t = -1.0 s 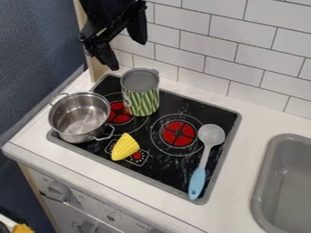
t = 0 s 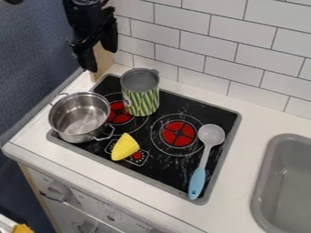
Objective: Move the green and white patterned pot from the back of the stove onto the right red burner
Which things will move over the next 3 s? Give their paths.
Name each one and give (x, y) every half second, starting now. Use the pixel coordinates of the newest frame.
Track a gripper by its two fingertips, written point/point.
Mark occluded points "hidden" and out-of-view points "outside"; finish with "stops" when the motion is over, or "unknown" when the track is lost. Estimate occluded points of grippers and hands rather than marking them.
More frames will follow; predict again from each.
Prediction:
green and white patterned pot: (140, 92) (140, 92) (142, 92) (159, 107) (167, 117) (172, 126) (175, 131)
black robot gripper: (94, 72)/(114, 52) (105, 87)/(124, 68) (120, 97)/(137, 77) (135, 111)/(157, 90) (140, 113)/(165, 92) (143, 112)/(171, 90) (144, 111)/(174, 89)

